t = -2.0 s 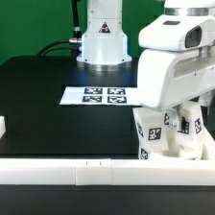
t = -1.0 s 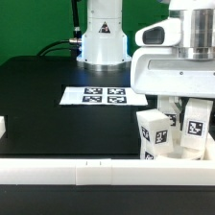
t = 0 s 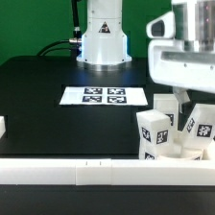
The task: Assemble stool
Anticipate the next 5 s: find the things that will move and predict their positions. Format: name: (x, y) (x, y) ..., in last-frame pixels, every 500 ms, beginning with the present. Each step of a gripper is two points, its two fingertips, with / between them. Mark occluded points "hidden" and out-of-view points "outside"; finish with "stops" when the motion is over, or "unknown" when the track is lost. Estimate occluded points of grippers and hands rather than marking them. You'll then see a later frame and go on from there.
white tagged stool leg: (200, 128) (200, 128) (200, 128) (200, 128) (200, 128) (199, 129) (199, 130) (200, 129) (198, 129) (193, 129) (191, 130)
white tagged stool leg: (155, 133) (155, 133) (155, 133) (155, 133) (155, 133) (155, 133) (155, 133) (161, 135) (162, 135) (159, 134) (157, 133)
gripper: (192, 116)/outside (183, 111)/outside (187, 109)/outside (197, 107)/outside (199, 110)/(211, 97) (209, 136)/(213, 119) (208, 131)/(212, 123) (195, 128)/outside (188, 126)/(212, 129) (181, 125)/(200, 132) (182, 122)/(189, 131)

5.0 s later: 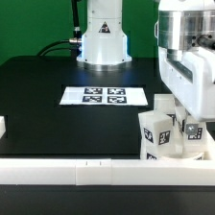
white tagged stool leg: (191, 130) (190, 130) (191, 129) (191, 129) (191, 129) (191, 129) (191, 129) (192, 129) (194, 128) (197, 128) (198, 129)
gripper: (182, 122)/(189, 131) (188, 121)/(184, 129) (192, 107)/(195, 120) (183, 99)/(207, 110) (173, 97)/outside (181, 102)/outside (180, 110)/outside (187, 123)/outside (191, 122)/(210, 121) (188, 120)/(211, 124) (190, 119)/(208, 125)

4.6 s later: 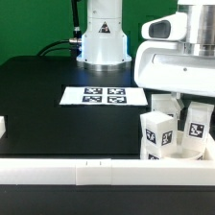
white tagged stool leg: (159, 134) (159, 131) (159, 128) (159, 125) (152, 132) stops
white tagged stool leg: (165, 117) (168, 116) (172, 115) (175, 114) (165, 116) stops
gripper: (188, 120)/(210, 124) (191, 119)/(206, 125) (194, 119)/(200, 126) (205, 120)/(200, 125) (194, 110)/(204, 121) (184, 112)/(209, 120) (172, 112)/outside (184, 107)/outside (191, 110)/outside (202, 112)/(205, 102) (200, 130)/(200, 116)

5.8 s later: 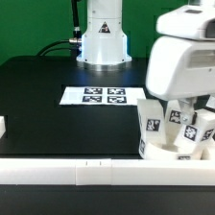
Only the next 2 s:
white tagged stool leg: (197, 131) (187, 131) (169, 130) (162, 133) (156, 132)
white tagged stool leg: (152, 122) (150, 112) (155, 109) (165, 114) (170, 116)
white tagged stool leg: (177, 115) (190, 114) (199, 121) (199, 129) (199, 132)
round white stool seat: (171, 149) (170, 144) (170, 144) (172, 150) (173, 152)
gripper: (191, 123)/(206, 119) (178, 120)/(200, 121) (163, 118)/(186, 124) (158, 117)/(176, 126) (151, 119)/(161, 128)

